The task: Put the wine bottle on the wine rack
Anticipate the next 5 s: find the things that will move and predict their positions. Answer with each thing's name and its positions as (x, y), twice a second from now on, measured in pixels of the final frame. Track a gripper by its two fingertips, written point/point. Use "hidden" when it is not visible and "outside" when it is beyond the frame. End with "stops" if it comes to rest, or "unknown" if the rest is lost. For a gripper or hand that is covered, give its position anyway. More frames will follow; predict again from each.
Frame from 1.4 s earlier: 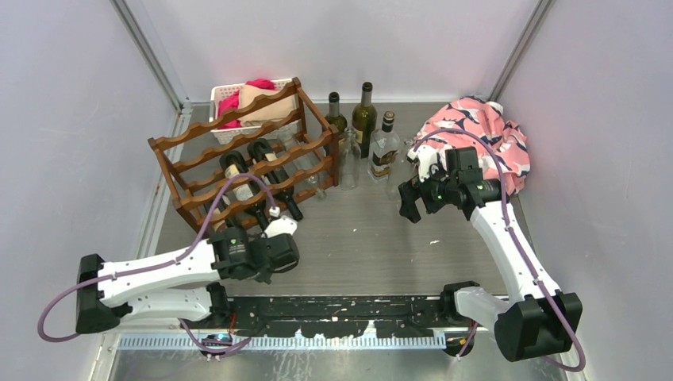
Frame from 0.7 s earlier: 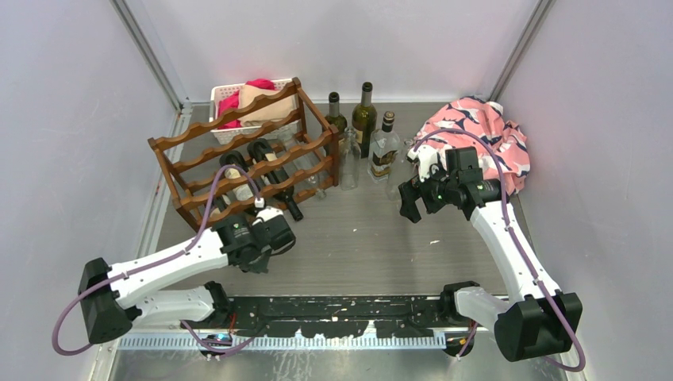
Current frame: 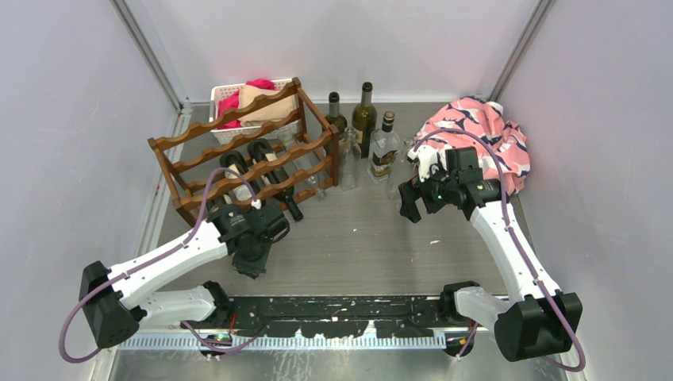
robot's left gripper: (253, 275)/(254, 275) (245, 263)/(246, 263) (271, 248)/(279, 250) (343, 221)/(355, 246) (408, 195)/(421, 214) (443, 165)/(444, 165) (461, 140)/(461, 141) (461, 165)/(461, 165) (434, 212)/(434, 236) (312, 180)/(333, 210) (258, 157)/(292, 174)
robot's right gripper: (401, 213)/(423, 195) (401, 213)/(423, 195) (400, 213)/(422, 196) (397, 195)/(419, 176) (392, 96)/(411, 110) (396, 76)/(416, 88) (423, 55)/(448, 63) (439, 85)/(461, 88) (468, 132)/(488, 130) (400, 190)/(425, 196) (306, 252)/(328, 229)

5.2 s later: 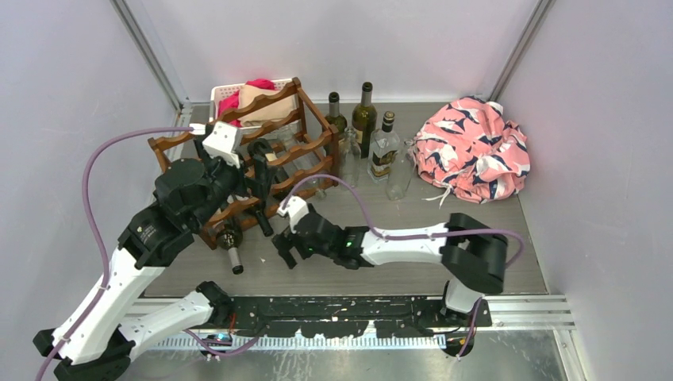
dark wine bottle with silver neck: (224, 228) (224, 228) (224, 228) (224, 228) (224, 226) (222, 220) (220, 213) (219, 210) (218, 207) stops
robot's left gripper: (239, 152)/(275, 165) (220, 150)/(258, 162) (213, 154)/(252, 165) stops
robot's right gripper: (280, 252)/(302, 230) (221, 256)/(243, 242) (228, 257)/(247, 249) (236, 262)/(246, 258) (236, 260)/(246, 256) (235, 250)/(245, 245) (233, 243)/(242, 239) (231, 241)/(241, 237) (230, 240)/(239, 235) (228, 239)/(237, 235) (225, 237)/(236, 233)

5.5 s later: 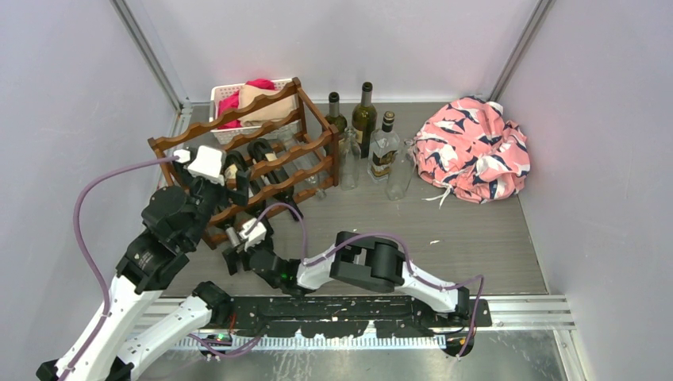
clear glass bottle: (401, 173) (401, 173) (401, 173) (401, 173) (401, 173) (401, 173) (401, 173) (401, 173) (402, 184) (378, 210) (369, 220)
robot's left gripper: (211, 157)/(250, 169) (212, 158)/(250, 171) (213, 158)/(251, 171) (217, 158)/(254, 172) (220, 158)/(257, 173) (222, 158)/(258, 173) (224, 158)/(260, 174) (226, 158)/(261, 175) (235, 158)/(269, 177) (279, 171)/(301, 200) (306, 190)/(321, 212)
robot's right gripper: (224, 252)/(250, 236) (237, 273)/(258, 249) (268, 276)/(288, 251) (309, 237)/(338, 219) (390, 172)/(423, 176) (404, 164)/(436, 171) (394, 158)/(423, 164) (391, 161)/(416, 164) (400, 169)/(420, 171) (385, 191)/(402, 193) (378, 201)/(392, 203)

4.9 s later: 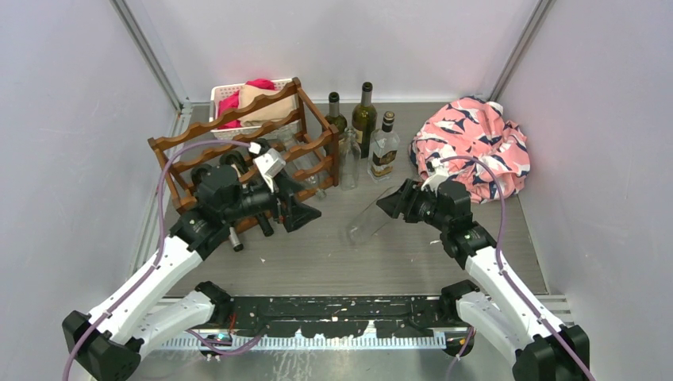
clear glass bottle: (370, 220) (364, 217) (361, 218) stops
robot's left gripper: (305, 188)/(321, 211) (328, 224)/(342, 249) (329, 223)/(346, 247) (324, 222)/(344, 242) (324, 221)/(344, 242) (324, 221)/(343, 243) (328, 223)/(345, 246) (331, 224)/(347, 249) (337, 206)/(353, 229) (342, 210)/(356, 234) (346, 218)/(355, 237)
robot's right gripper: (379, 202)/(393, 203) (373, 198)/(385, 201) (371, 199)/(381, 202) stops

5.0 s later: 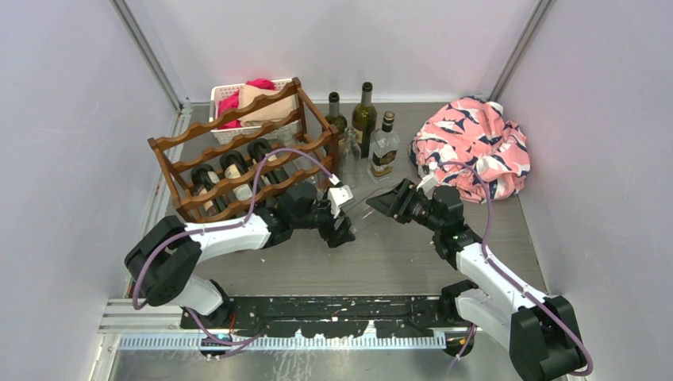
clear glass bottle: (356, 218) (356, 218) (355, 217) (354, 216) (353, 216) (348, 220) (341, 227) (336, 242) (325, 255) (318, 269) (314, 279)
robot's left gripper: (346, 217)/(355, 237) (347, 221)/(353, 237) (344, 221)/(350, 236) (341, 220)/(347, 235) (336, 219)/(343, 235) (325, 225)/(332, 241) (311, 229)/(318, 245) (301, 241)/(305, 259) (294, 247)/(294, 266) (289, 256)/(287, 276) (287, 261)/(283, 282)
robot's right gripper: (368, 200)/(378, 205) (368, 201)/(377, 206) (366, 201)/(375, 205) (365, 200)/(373, 205) (365, 200)/(376, 205) (367, 206)/(382, 211) (372, 215)/(390, 215) (370, 222)/(387, 218) (346, 260)/(358, 247) (339, 288)/(350, 270) (339, 303)/(348, 282)

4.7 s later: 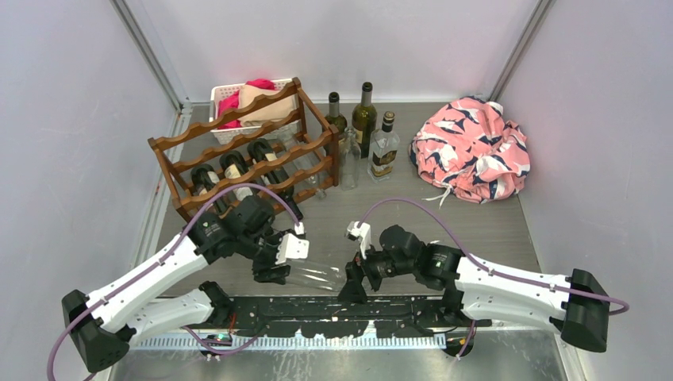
clear glass bottle: (316, 276) (312, 281) (316, 282) (323, 282) (325, 280) (322, 278) (322, 276) (325, 277) (328, 276) (330, 263) (332, 253)
robot's left gripper: (288, 260)/(286, 280) (287, 262)/(283, 282) (286, 265)/(282, 286) (295, 264)/(290, 284) (297, 263)/(292, 282) (292, 259)/(288, 279) (295, 258)/(292, 278) (299, 260)/(296, 279) (302, 250)/(300, 274) (301, 231)/(304, 260) (302, 227)/(305, 259)
robot's right gripper: (338, 299)/(349, 277) (340, 302)/(348, 283) (342, 304)/(347, 291) (353, 296)/(357, 285) (352, 296)/(358, 286) (346, 296)/(353, 286) (347, 294)/(357, 281) (357, 294)/(362, 284) (357, 293)/(363, 285) (357, 286)/(363, 281) (360, 274)/(367, 272)

